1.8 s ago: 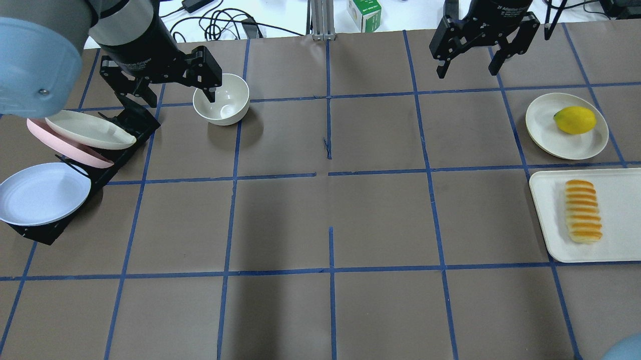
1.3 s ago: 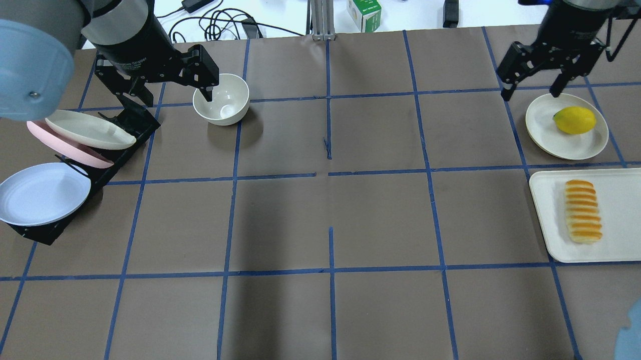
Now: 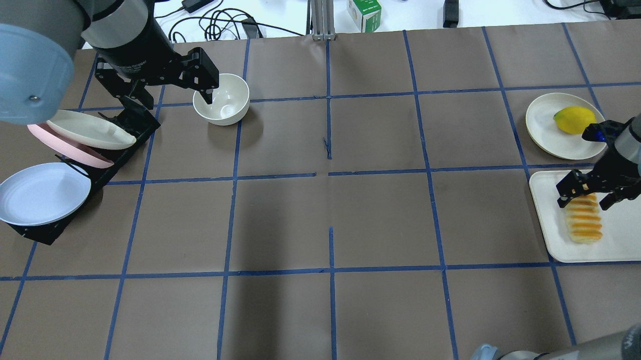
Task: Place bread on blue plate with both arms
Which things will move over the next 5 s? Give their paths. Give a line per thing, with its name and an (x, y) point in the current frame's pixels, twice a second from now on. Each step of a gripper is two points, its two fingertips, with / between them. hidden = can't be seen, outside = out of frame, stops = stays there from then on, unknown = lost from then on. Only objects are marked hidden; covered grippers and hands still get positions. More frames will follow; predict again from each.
striped bread loaf: (583, 211) (583, 211) (583, 211) (585, 211) (584, 211) (583, 205) (582, 199) (581, 175) (580, 149) (566, 127) (541, 124)
blue plate: (43, 194) (43, 194) (43, 194) (43, 194) (43, 194) (43, 194) (43, 194) (42, 195) (40, 197) (33, 194) (12, 185)
robot's left gripper: (153, 105)/(207, 100) (98, 102)/(152, 100) outside/(46, 117) outside outside outside outside/(2, 204) outside/(3, 209) outside outside outside
robot's right gripper: (561, 204)/(600, 207) (561, 206)/(599, 208) (564, 207)/(602, 209) (564, 206)/(600, 208) (569, 207)/(589, 209) (573, 205)/(580, 206) (576, 196)/(581, 197) (578, 180)/(583, 180) (583, 146)/(588, 146) (557, 124)/(562, 124) (530, 120)/(536, 120)

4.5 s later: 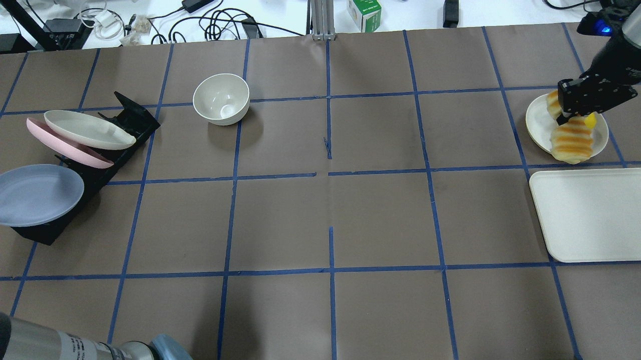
striped bread loaf: (569, 128) (543, 124) (531, 126) (528, 129) (526, 131) (520, 132) (509, 131) (460, 140) (407, 153) (356, 167) (329, 176)
blue plate: (35, 195) (14, 185) (1, 170) (35, 136) (170, 110) (262, 133) (308, 155) (322, 167) stops
robot's left gripper: outside outside outside outside (119, 108)/(119, 108) (226, 132)/(226, 132) (269, 154)/(269, 154) (285, 165)/(285, 165) (266, 150)/(285, 150) (222, 128)/(262, 129) (200, 136)/(245, 137)
robot's right gripper: (560, 125)/(566, 125) (531, 120)/(537, 120) (523, 121)/(529, 122) (522, 125)/(528, 125) (520, 127)/(525, 127) (515, 128)/(521, 128) (503, 127)/(509, 128) (461, 135)/(467, 136) (400, 140)/(404, 141) (351, 157)/(356, 157) (325, 175)/(330, 176)

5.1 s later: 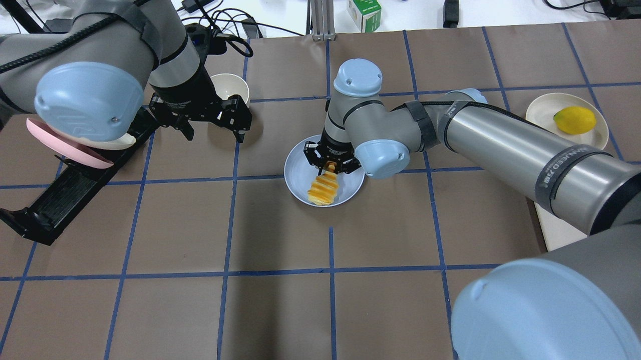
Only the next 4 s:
striped bread loaf: (327, 178) (338, 174) stops
robot's left gripper: (194, 138)/(240, 139) (185, 136)/(232, 138) (179, 128)/(226, 129) (178, 126)/(225, 127) (179, 127)/(227, 129) (180, 129)/(227, 130) (180, 129)/(227, 130) (179, 128)/(226, 129) (179, 124)/(227, 124)
robot's right gripper: (322, 174)/(331, 176) (314, 152)/(349, 161) (332, 140)/(369, 148) (402, 123)/(446, 124) (431, 94)/(483, 93) (434, 89)/(487, 87) stops

